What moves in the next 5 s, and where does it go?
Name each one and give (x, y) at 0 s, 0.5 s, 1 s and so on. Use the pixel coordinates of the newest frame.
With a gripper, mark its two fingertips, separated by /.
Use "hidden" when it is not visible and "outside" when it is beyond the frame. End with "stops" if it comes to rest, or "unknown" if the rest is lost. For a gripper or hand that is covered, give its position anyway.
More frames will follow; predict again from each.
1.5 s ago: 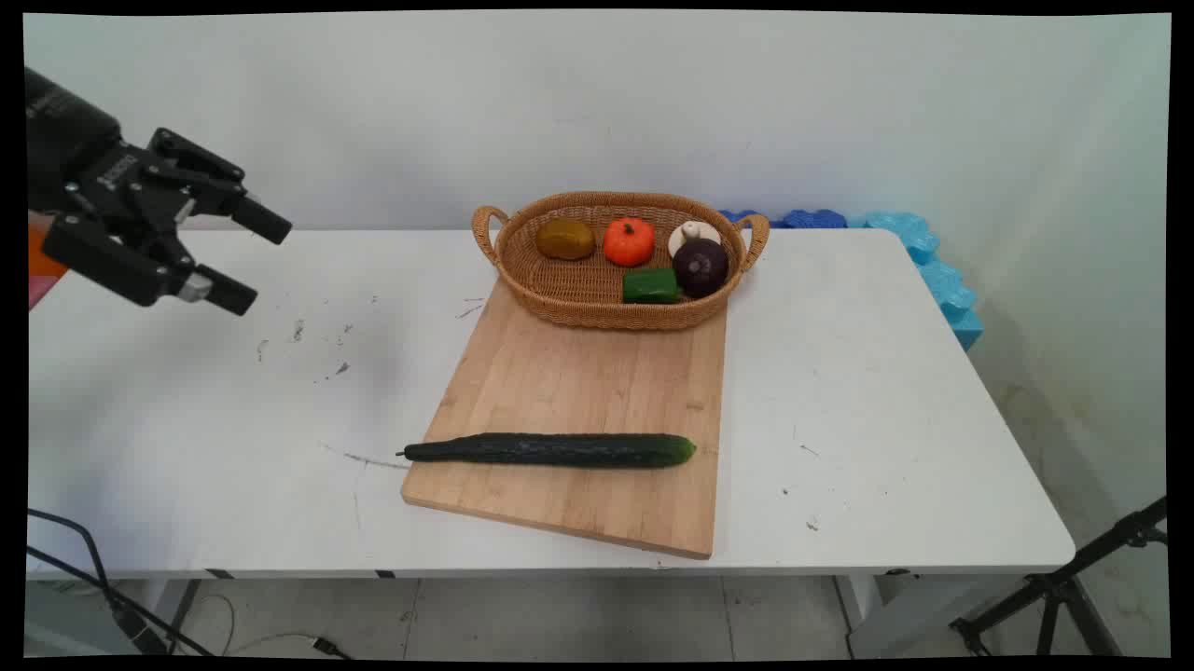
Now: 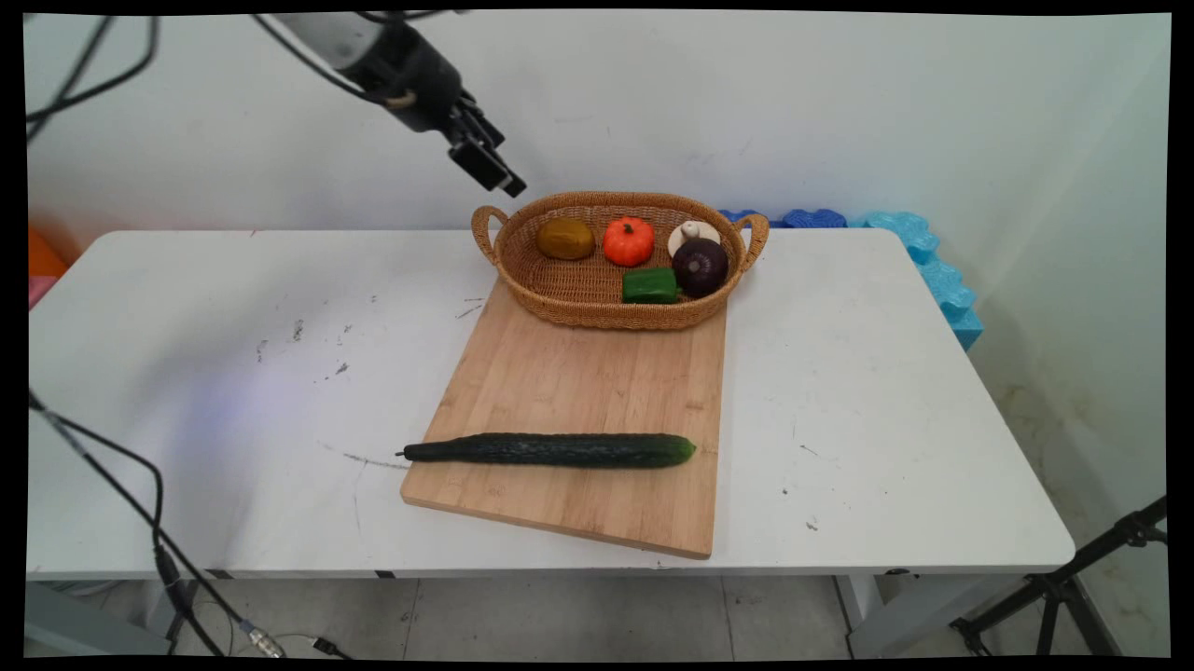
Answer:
brown kiwi fruit: (565, 239) (565, 239) (565, 239) (565, 239) (565, 239) (565, 239) (564, 240) (562, 210) (564, 205) (569, 232) (578, 286)
black robot gripper: (513, 194)/(520, 185) (535, 212)/(542, 204) (550, 230)/(556, 220) (562, 248)/(566, 233) (570, 255)/(572, 236) (574, 259)/(576, 238) (576, 253)/(576, 236) (580, 219)/(579, 203) (587, 211)/(585, 195) (596, 236)/(593, 217) (607, 291)/(603, 268)

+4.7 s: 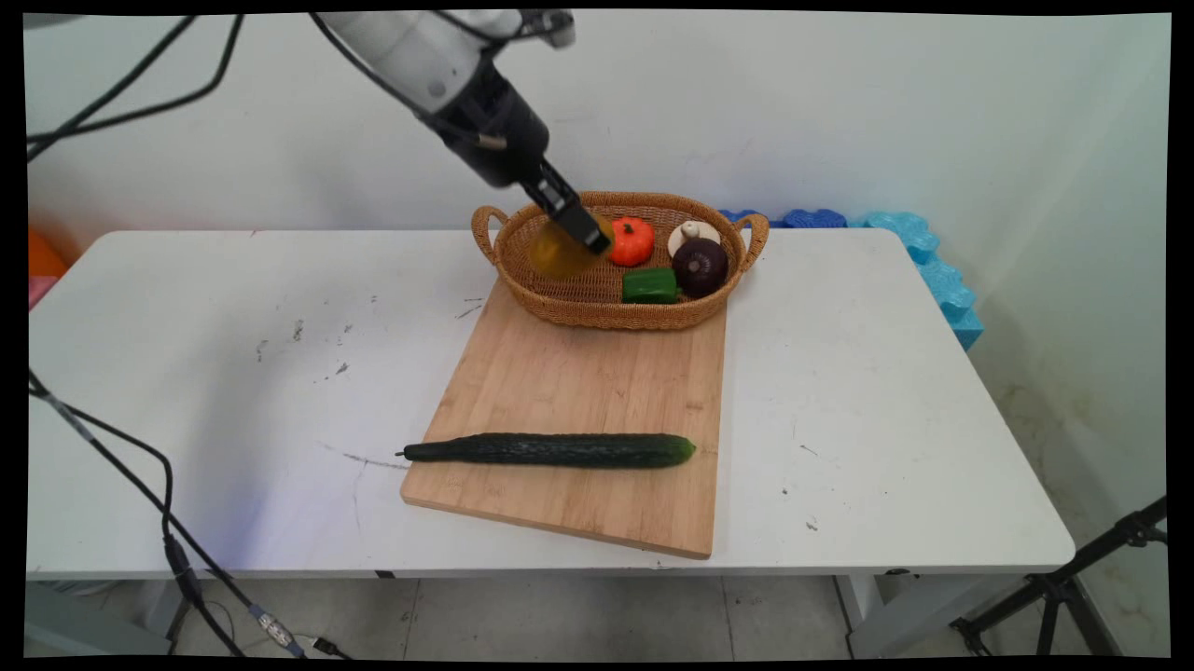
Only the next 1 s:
brown kiwi fruit: (571, 244) (584, 313) (595, 362)
black robot gripper: (601, 248)/(597, 227) (611, 319)/(607, 294) (619, 369)/(616, 343)

